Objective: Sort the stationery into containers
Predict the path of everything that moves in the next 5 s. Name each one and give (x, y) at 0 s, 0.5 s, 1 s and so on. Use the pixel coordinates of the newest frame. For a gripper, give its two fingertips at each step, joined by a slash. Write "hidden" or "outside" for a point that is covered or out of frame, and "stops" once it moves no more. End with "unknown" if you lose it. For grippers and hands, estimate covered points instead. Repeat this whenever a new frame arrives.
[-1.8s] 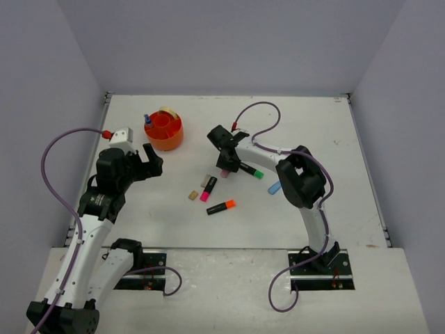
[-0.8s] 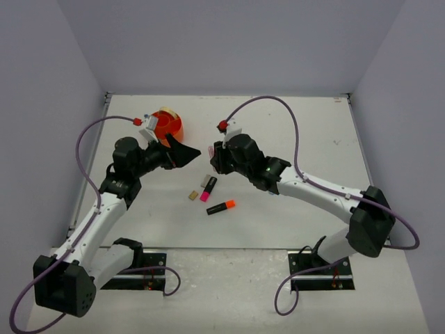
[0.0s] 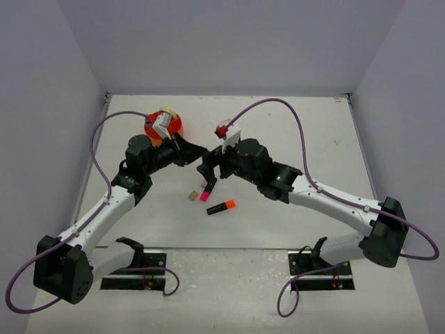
translucent pink correction tape: hidden (175, 137) (162, 128) (159, 132) (159, 137) hidden hidden hidden hidden (159, 138) (159, 138)
translucent blue correction tape: hidden hidden (277, 186) (277, 186) hidden hidden (277, 186) (275, 186) hidden (239, 166) (238, 166)
robot's left gripper: (205, 149)/(206, 149) (160, 126)/(161, 125) (151, 118)/(153, 117) (148, 120)/(153, 116) (138, 123)/(156, 110) (135, 120)/(156, 110) (143, 129)/(164, 122) (148, 130)/(168, 124) (194, 142)/(209, 139) (234, 154)/(241, 153) (243, 156)/(243, 156)
robot's right gripper: (198, 167)/(217, 154) (228, 163)/(252, 157) (239, 170)/(262, 165) (245, 178)/(267, 174) (253, 184)/(277, 185) (266, 183)/(284, 189) (271, 186)/(277, 189) (270, 186)/(275, 188) (257, 182)/(262, 182) (240, 176)/(245, 173) (239, 172)/(244, 170)

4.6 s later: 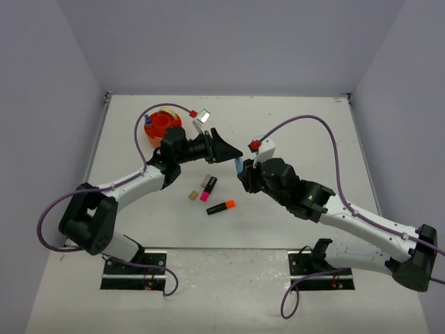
translucent blue correction tape: (239, 166) (238, 166) (176, 127) (158, 128) (156, 131) stops
robot's left gripper: (235, 154)/(242, 154) (243, 155)/(243, 155) (166, 114)/(167, 113) (148, 122)/(149, 121) (146, 123)/(147, 122) (138, 133)/(152, 119) (131, 133)/(150, 119) (128, 156)/(152, 149) (131, 161)/(156, 155) stops
robot's right gripper: (239, 174)/(245, 171) (237, 172)/(246, 168) (240, 171)/(266, 164) (248, 174)/(274, 168) (250, 173)/(276, 168) (249, 176)/(273, 172) (228, 169)/(253, 168) (213, 170)/(229, 169) (199, 177)/(211, 176) stops

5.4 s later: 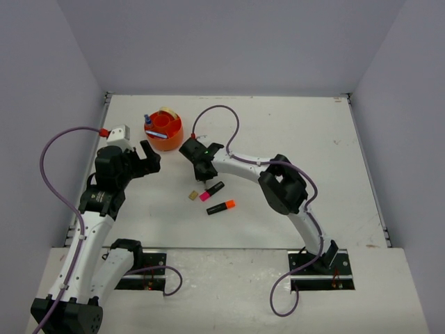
grey-white eraser: (205, 182) (213, 179) (210, 162) (206, 165) (200, 138) hidden hidden hidden hidden hidden hidden
pink-capped highlighter: (212, 191) (220, 198) stops
robot's left gripper: (134, 160)/(159, 156) (172, 167)/(187, 166) (208, 168)/(210, 174) (210, 171)/(210, 171) (208, 145)/(208, 145) (181, 134)/(182, 134) (168, 133)/(169, 133) (170, 133)/(171, 133) (167, 134)/(174, 136) (167, 127)/(183, 131) (125, 133)/(154, 128)
robot's right gripper: (205, 179)/(205, 179) (212, 170)/(212, 170) (203, 155)/(203, 155) (200, 156)/(200, 155) (202, 156)/(216, 150) (247, 140)/(268, 137) (249, 150)/(271, 147) (248, 150)/(271, 147) (248, 151)/(271, 147) (232, 164)/(251, 157) (188, 196)/(204, 185)

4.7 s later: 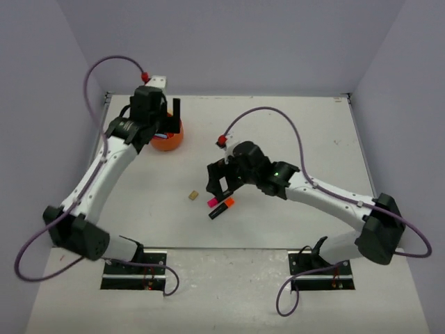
robot's left gripper: (148, 121)/(175, 123) (132, 149)/(160, 147) (128, 155)/(156, 152) (129, 160)/(157, 157) (132, 160)/(160, 158) (132, 160)/(159, 158) (132, 159)/(160, 157) (134, 159)/(161, 157) (134, 158)/(161, 157) (136, 158)/(163, 157) (140, 158)/(166, 157)
robot's right gripper: (208, 188)/(226, 176) (189, 203)/(203, 192) (191, 198)/(197, 193) (191, 183)/(196, 178) (181, 131)/(186, 126) (170, 133)/(174, 128) (170, 129)/(175, 124) (169, 130)/(173, 126) (167, 130)/(177, 122) (174, 137)/(184, 129) (230, 138)/(246, 130)

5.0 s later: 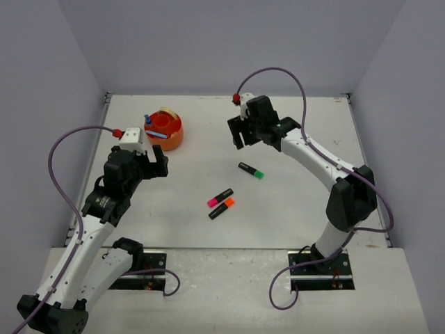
green-capped highlighter: (251, 170) (251, 170) (252, 170) (238, 159) (210, 143) (183, 128) (161, 113) (157, 111) (163, 120) stops
robot's left gripper: (140, 158)/(166, 158) (141, 158)/(167, 158) (141, 158)/(167, 158) (173, 151)/(192, 151) (195, 146)/(197, 146) (179, 120)/(180, 120) (153, 96)/(154, 96) (154, 98)/(156, 98) (151, 107)/(160, 105) (120, 92)/(146, 82) (123, 146)/(149, 140)
robot's right gripper: (234, 142)/(250, 134) (253, 175)/(261, 169) (255, 174)/(259, 172) (220, 161)/(223, 157) (199, 168)/(202, 163) (199, 174)/(217, 157) (215, 182)/(234, 165) (216, 184)/(235, 168) (218, 188)/(237, 172) (217, 190)/(240, 187) (212, 207)/(234, 208)

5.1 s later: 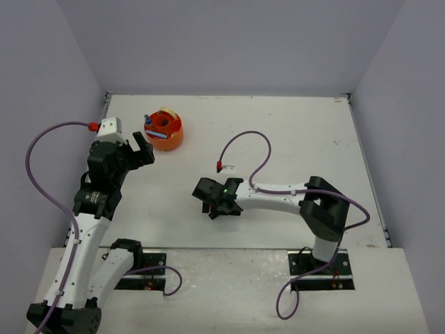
pink-capped highlighter: (220, 198) hidden hidden hidden hidden hidden (155, 162) stops
orange-capped highlighter: (221, 209) (221, 209) (222, 210) hidden (218, 184) (217, 179) (201, 142) hidden hidden hidden (161, 122)
robot's left gripper: (124, 150)/(151, 145) (131, 159)/(156, 155) (132, 158)/(158, 155) (166, 158)/(184, 157) (204, 162)/(214, 163) (218, 165)/(221, 166) (201, 124)/(203, 124) (156, 97)/(159, 97) (154, 94)/(156, 93) (155, 112)/(159, 111) (137, 104)/(161, 97)
robot's right gripper: (211, 207)/(231, 209) (213, 209)/(231, 211) (218, 211)/(225, 212) (231, 207)/(236, 207) (218, 191)/(222, 188) (216, 180)/(220, 177) (213, 181)/(236, 166) (227, 180)/(250, 167) (225, 183)/(247, 170) stops

